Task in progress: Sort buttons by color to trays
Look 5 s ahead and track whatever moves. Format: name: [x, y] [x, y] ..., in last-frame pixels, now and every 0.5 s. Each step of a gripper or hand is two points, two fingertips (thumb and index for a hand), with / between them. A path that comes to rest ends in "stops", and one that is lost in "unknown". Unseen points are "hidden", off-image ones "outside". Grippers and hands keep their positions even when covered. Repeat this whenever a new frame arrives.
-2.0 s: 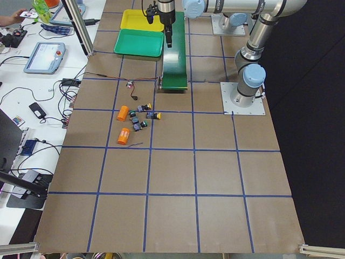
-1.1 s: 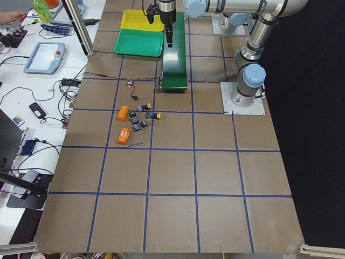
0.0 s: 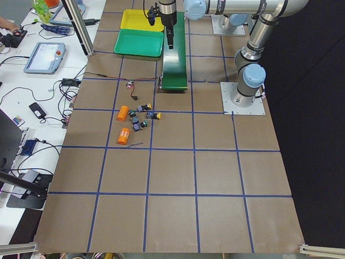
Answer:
human hand: [16, 31]/[20, 29] [16, 31]/[20, 29] [16, 31]/[19, 29] [16, 31]/[20, 29] [16, 31]/[20, 29] [17, 28]/[22, 26] [21, 23]/[26, 17] [24, 18]/[29, 9] [26, 16]/[31, 8] [25, 16]/[30, 10] [23, 18]/[27, 13]
robot's left gripper: [171, 49]/[171, 38] [171, 49]/[171, 38] [171, 49]/[171, 38] [172, 48]/[172, 37] [171, 58]/[169, 46] [152, 84]/[152, 71] [132, 102]/[135, 89] [121, 110]/[127, 99] [118, 114]/[124, 103] [117, 116]/[123, 104] [118, 117]/[123, 106]

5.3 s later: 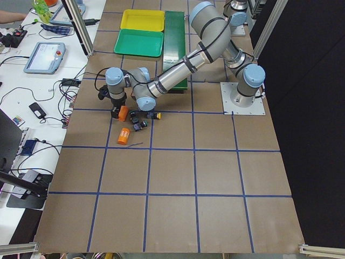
plain orange cylinder: [122, 113] [123, 113] [122, 108] [134, 99] [152, 87] [170, 76] [174, 75] [174, 75] [174, 73] hidden hidden
human hand: [23, 19]/[25, 15] [25, 17]/[30, 10] [18, 28]/[22, 25] [15, 31]/[19, 30] stops
robot's left gripper: [118, 117]/[124, 106] [119, 119]/[125, 107] [118, 116]/[123, 105] [123, 94]/[126, 83] [149, 78]/[150, 67] [169, 79]/[170, 69] [173, 81]/[174, 70] [171, 75]/[171, 64] [158, 76]/[159, 64] [137, 104]/[140, 92] [120, 122]/[125, 109]
robot's right gripper: outside outside outside outside outside outside outside outside outside outside [168, 3]/outside

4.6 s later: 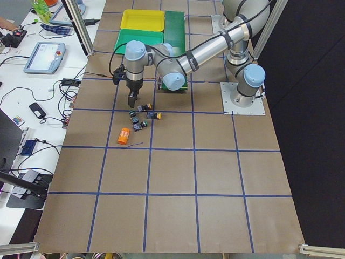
plain orange cylinder: hidden hidden [174, 66] [174, 64] [174, 62] [174, 60] [174, 58] [174, 56] [174, 55] [174, 53] [174, 51]
orange cylinder with white print: [123, 136] [123, 136] [123, 136] [123, 136] [124, 136] [124, 136] [125, 137] [128, 122] [137, 107] [153, 91] [168, 75]
robot's left gripper: [133, 107]/[137, 94] [119, 124]/[125, 112] [117, 136]/[123, 123] [117, 140]/[123, 126] [119, 141]/[124, 127] [120, 141]/[125, 128] [121, 142]/[126, 129] [123, 135]/[127, 122] [135, 98]/[136, 85] [157, 76]/[157, 65] [170, 76]/[169, 66]
robot's right gripper: outside [169, 4]/outside [178, 13]/[172, 7] [176, 17]/[169, 10] [174, 10]/[165, 5] [176, 6]/[166, 3] [181, 10]/[170, 9] [182, 13]/[171, 12] [182, 15]/[171, 14] stops

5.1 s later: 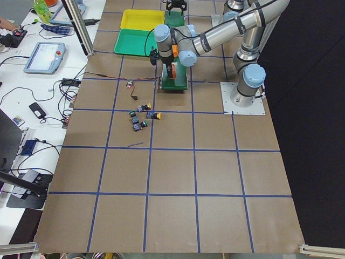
plain orange cylinder: [174, 51] [174, 49] [174, 47] [174, 45] [174, 43] [174, 41] [174, 39] [174, 38] hidden hidden hidden
orange cylinder with white print: [172, 71] [172, 72] [172, 70] [172, 68] [172, 66] [172, 63] [172, 62] [172, 60] [172, 58] [172, 56] hidden
yellow push button: [154, 115] [154, 115] [154, 115] [154, 115] [154, 115] [154, 115] [154, 115] [154, 115] [155, 103] [157, 82] [162, 74]
robot's left gripper: [171, 77]/[170, 67] [173, 77]/[171, 65] [160, 81]/[160, 69] [153, 106]/[155, 93] [150, 117]/[154, 104] [151, 120]/[155, 107] [153, 120]/[157, 107] [153, 121]/[156, 111] [153, 114]/[154, 110] [155, 88]/[156, 83] [167, 72]/[168, 68]
robot's right gripper: [181, 16]/[170, 16] [181, 16]/[170, 16] [181, 16]/[170, 15] [180, 16]/[169, 15] [179, 16]/[168, 14] [180, 17]/[169, 15] [180, 17]/[170, 16] [182, 19]/[171, 18] [181, 23]/[170, 22] [180, 27]/[169, 26] [180, 28]/[169, 27]

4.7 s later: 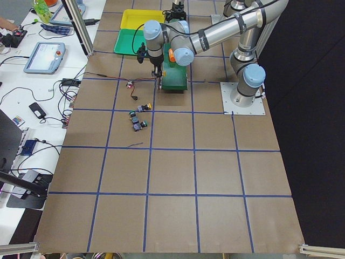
plain orange cylinder: hidden hidden hidden [174, 28] [173, 25] [168, 20] [169, 14] [172, 9] [175, 4] [175, 7] [175, 8]
orange cylinder with white print: [172, 55] hidden hidden hidden hidden [175, 45] [175, 43] [175, 42] [175, 40] [175, 39] [175, 37]
yellow push button: [158, 73] [165, 75] [172, 76] [178, 76] [178, 74] hidden hidden hidden [178, 66] [178, 64] [178, 63]
yellow push button: [144, 107] [144, 107] [144, 107] [144, 107] [144, 107] [144, 107] [144, 107] [144, 107] [144, 107] [144, 106] [153, 97]
robot's left gripper: [159, 77]/[160, 73] [172, 72]/[172, 68] [175, 77]/[176, 74] [177, 80]/[178, 73] [164, 78]/[165, 66] [144, 93]/[143, 81] [139, 110]/[137, 98] [142, 114]/[140, 103] [144, 115]/[142, 105] [143, 112]/[142, 107] [150, 91]/[150, 85]
robot's right gripper: [180, 27]/[169, 26] [180, 28]/[169, 27] [180, 28]/[169, 27] [181, 29]/[170, 29] [178, 29]/[172, 28] [171, 22]/[165, 21] [171, 19]/[165, 19] [178, 17]/[172, 17] [178, 7]/[172, 6] [178, 4]/[173, 4] [180, 4]/[170, 3]

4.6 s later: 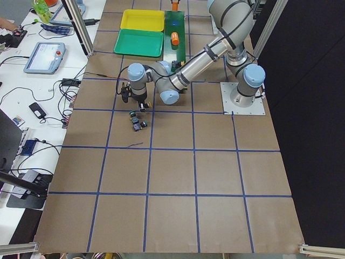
orange cylinder with white print: [175, 38] [175, 37] [175, 35] [175, 34] [175, 32] [175, 31] [173, 27] [171, 22] [169, 17] [170, 4] [172, 3]
yellow push button: [178, 64] [178, 62] [178, 60] [178, 59] [178, 57] [178, 55] [178, 53] [178, 51] [178, 50] [178, 48] hidden
yellow push button: [144, 106] [155, 96] [165, 85] [174, 77] hidden hidden hidden hidden [174, 67] [174, 65] [174, 63]
green push button: [140, 126] [140, 126] [140, 126] [140, 126] [140, 126] [140, 126] [140, 126] [140, 126] [141, 126] [139, 124] [148, 109]
robot's left gripper: [143, 111]/[142, 106] [152, 87]/[152, 82] [168, 80]/[168, 74] [172, 81]/[173, 73] [160, 82]/[163, 70] [147, 103]/[147, 90] [143, 124]/[142, 110] [146, 129]/[143, 116] [146, 131]/[144, 121] [144, 127]/[143, 123] [147, 107]/[147, 103]
robot's right gripper: [178, 4]/[173, 4] [180, 3]/[169, 2] [177, 4]/[167, 3] [176, 10]/[165, 9] [177, 18]/[166, 17] [180, 24]/[168, 23] [181, 28]/[170, 27] [177, 27]/[171, 27] [172, 16]/[166, 16] [173, 3]/[167, 2] [178, 3]/[172, 3]

